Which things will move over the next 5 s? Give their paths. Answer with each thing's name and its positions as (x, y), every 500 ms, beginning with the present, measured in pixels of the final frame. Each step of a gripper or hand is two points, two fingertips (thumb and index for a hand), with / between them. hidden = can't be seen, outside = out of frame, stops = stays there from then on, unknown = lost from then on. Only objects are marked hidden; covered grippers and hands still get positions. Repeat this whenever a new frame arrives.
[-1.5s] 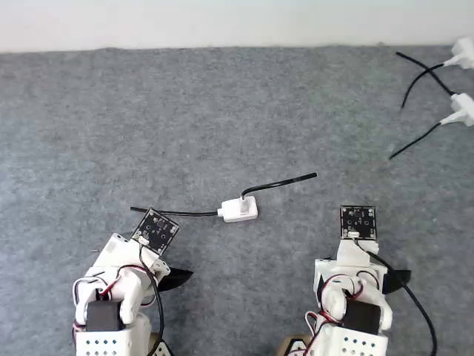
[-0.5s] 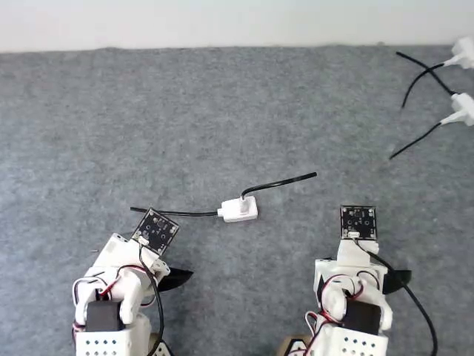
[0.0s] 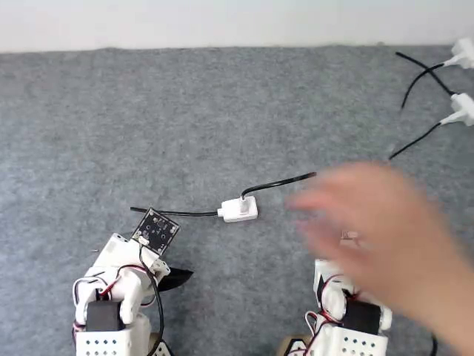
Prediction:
white corded socket: (238, 210) (238, 212) (238, 214) (234, 222) (236, 231) (226, 227) (204, 214) (200, 211) stops
white corded plug: (244, 202) (242, 210) (239, 217) hidden hidden hidden hidden hidden (315, 182) (300, 187) (282, 194)
human hand: (299, 225)/(287, 202) (267, 227)/(263, 205) (235, 228)/(238, 208) (217, 235)/(223, 213) (219, 240)/(224, 220) (219, 241)/(225, 224) (215, 241)/(222, 226) (261, 213)/(266, 200) (319, 178)/(322, 168) outside outside

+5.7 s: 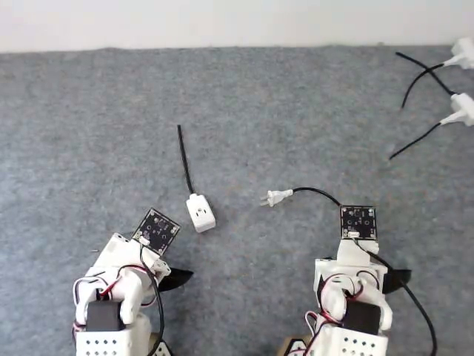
left gripper: (135, 242)/(193, 272) (137, 240)/(190, 277) (128, 237)/(178, 279) (110, 223)/(171, 259) (110, 191)/(181, 228) (133, 183)/(206, 225) (134, 183)/(206, 225) (142, 186)/(213, 230) (154, 194)/(222, 241) (154, 199)/(205, 232) (149, 202)/(181, 212)
right gripper: (337, 261)/(412, 270) (336, 254)/(414, 265) (341, 244)/(422, 264) (357, 244)/(438, 274) (373, 239)/(457, 277) (344, 226)/(431, 245) (341, 228)/(426, 246) (340, 229)/(423, 247) (340, 229)/(423, 247) (340, 229)/(423, 247) (332, 230)/(407, 241)

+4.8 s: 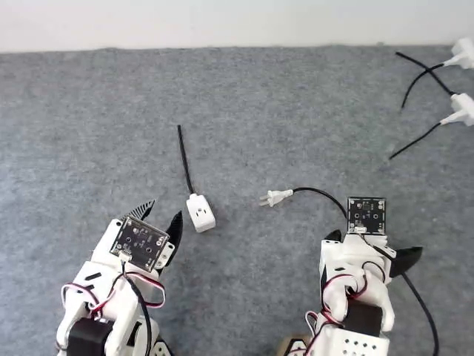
left gripper: (155, 200)/(181, 211) (141, 206)/(181, 215) (126, 211)/(180, 219) (115, 215)/(179, 222) (114, 214)/(179, 221) (114, 213)/(178, 220) stops
right gripper: (340, 229)/(423, 247) (320, 232)/(383, 233) (299, 235)/(343, 219) (283, 236)/(309, 206) (283, 227)/(301, 196) (283, 219)/(292, 186) (284, 210)/(286, 181) (288, 203)/(286, 184) (285, 200)/(283, 188) (285, 203)/(282, 191) (283, 206)/(280, 194)

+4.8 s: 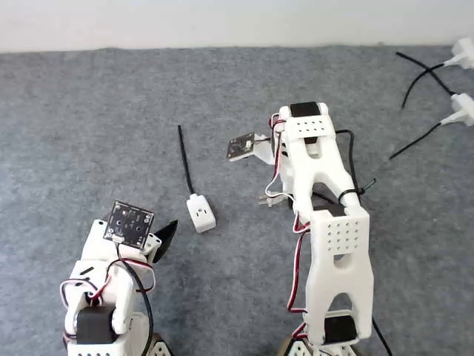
white corded plug: (276, 197) (272, 205) (267, 212) (268, 209) (266, 166) (247, 155) (215, 173) (212, 190) (215, 205) (219, 213) (219, 214)
left gripper: (114, 210)/(178, 220) (114, 210)/(178, 220) (115, 210)/(178, 220) (116, 209)/(178, 220) (123, 199)/(177, 215) (132, 177)/(193, 201) (122, 166)/(193, 194) (127, 164)/(193, 190) (132, 164)/(194, 189) (135, 167)/(196, 194) (131, 171)/(195, 199)
right gripper: (286, 203)/(283, 191) (279, 211)/(277, 199) (272, 219)/(270, 206) (267, 216)/(267, 203) (262, 171)/(266, 159) (243, 160)/(250, 148) (210, 177)/(218, 165) (207, 194)/(216, 183) (209, 210)/(218, 198) (214, 217)/(223, 205) (213, 218)/(222, 206)

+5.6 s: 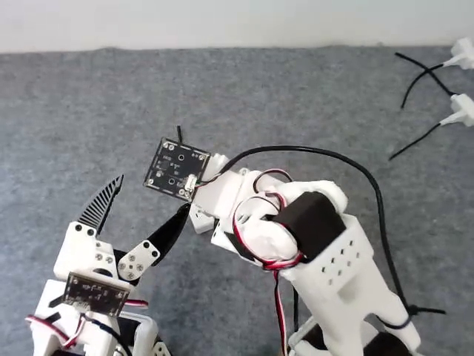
white corded plug: (219, 218) (214, 221) (208, 223) (204, 224) (201, 214) (198, 212) (194, 206) (189, 198) (191, 195) (205, 197) (197, 204)
left gripper: (123, 174)/(190, 202) (131, 175)/(195, 203) (139, 176)/(200, 204) (102, 175)/(160, 193) (30, 187)/(94, 172) (12, 190)/(78, 168) (8, 195)/(70, 167) (3, 201)/(60, 166) (0, 204)/(55, 165) stops
right gripper: (214, 222)/(223, 211) (209, 226)/(218, 213) (204, 229)/(212, 216) (200, 229)/(208, 217) (198, 220)/(203, 208) (197, 218)/(200, 206) (194, 212)/(195, 200) (190, 205)/(189, 192) (193, 201)/(191, 189) (207, 204)/(204, 192) (200, 210)/(196, 198)

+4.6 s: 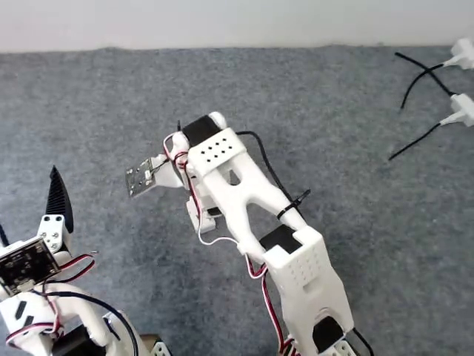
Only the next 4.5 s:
white corded plug: (208, 198) (195, 205) (195, 203) (195, 201) (195, 200) (195, 200) (190, 210) (193, 208) stops
right gripper: (210, 205)/(207, 192) (197, 211)/(193, 200) (196, 209)/(194, 198) (195, 207)/(195, 196) (194, 205)/(196, 194) (194, 206)/(196, 194) (188, 215)/(191, 203) (192, 214)/(195, 202) stops

